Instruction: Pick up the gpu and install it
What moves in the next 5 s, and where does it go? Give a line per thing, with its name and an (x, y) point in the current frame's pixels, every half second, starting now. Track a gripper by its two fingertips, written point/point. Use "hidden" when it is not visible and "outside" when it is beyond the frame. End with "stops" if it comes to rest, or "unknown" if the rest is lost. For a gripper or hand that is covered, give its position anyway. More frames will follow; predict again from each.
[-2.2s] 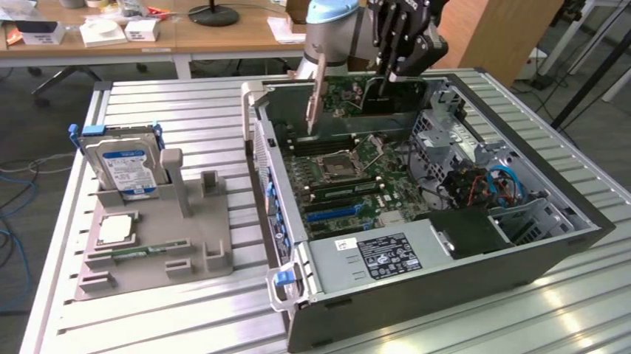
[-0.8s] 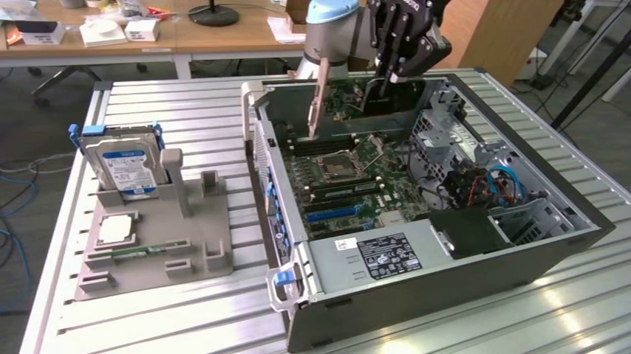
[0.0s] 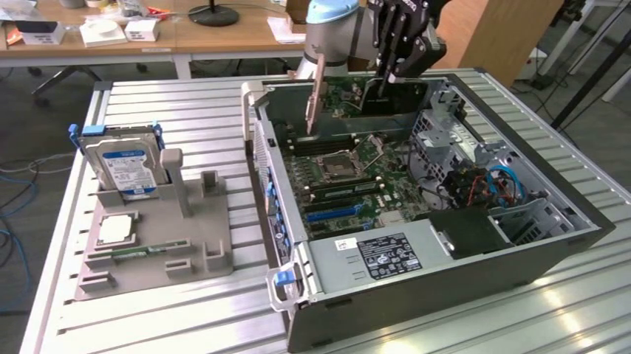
graphics card: (369, 98) (368, 99) (368, 101) (367, 105) (366, 108) (364, 112) (364, 115) (364, 117) (364, 118) stops
robot gripper: (380, 97)/(380, 92) (380, 98)/(380, 94) (379, 100)/(379, 95) (379, 104)/(379, 100) (378, 108)/(378, 103) (377, 112)/(377, 107) (377, 115)/(377, 110) (377, 117)/(377, 112) (376, 118)/(376, 114) stops

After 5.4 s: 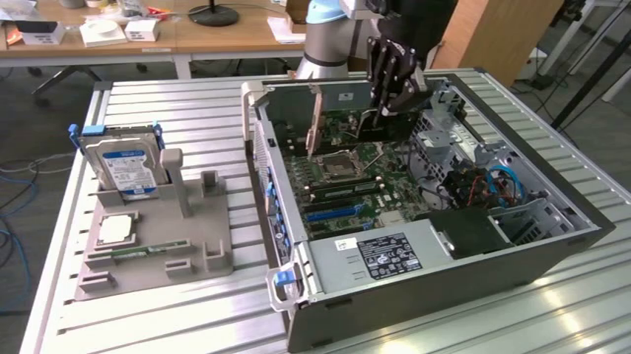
graphics card: (364, 126) (363, 128) (363, 130) (362, 132) (362, 134) (361, 137) (360, 139) stops
robot gripper: (376, 126)/(376, 121) (375, 128)/(375, 123) (374, 131)/(374, 126) (373, 133)/(373, 128) (372, 135)/(372, 130) (372, 138)/(372, 133) (371, 141)/(371, 136) stops

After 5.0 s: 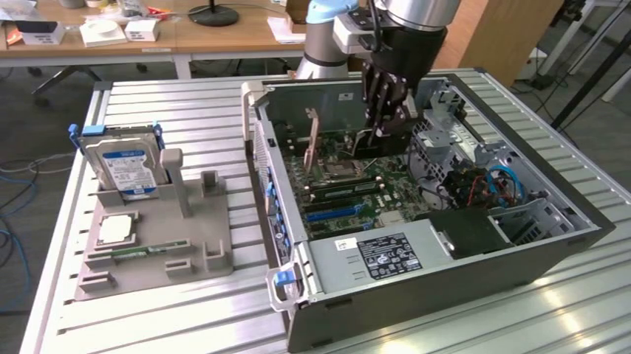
graphics card: (359, 144) (359, 145) (360, 147) (360, 148) (360, 150) (360, 151) (360, 152) (359, 153) (359, 155) stops
robot gripper: (370, 146)/(370, 141) (370, 147)/(370, 142) (371, 149)/(371, 144) (371, 150)/(371, 146) (371, 152)/(371, 147) (371, 153)/(371, 148) (370, 154)/(370, 149) (370, 155)/(370, 150) (369, 157)/(369, 152) stops

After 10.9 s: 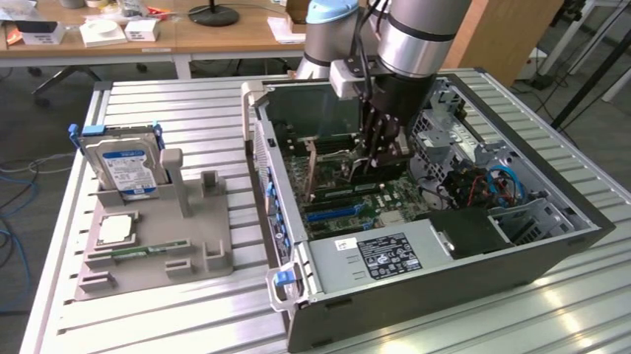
graphics card: (355, 171) (354, 172) (354, 173) (353, 174) (353, 175) (353, 177) (352, 178) (352, 179) stops
robot gripper: (365, 173)/(365, 168) (364, 174)/(364, 169) (364, 175)/(364, 170) (363, 176)/(363, 171) (363, 177)/(363, 172) (363, 178)/(363, 174) (362, 180)/(362, 175) (361, 181)/(361, 176) stops

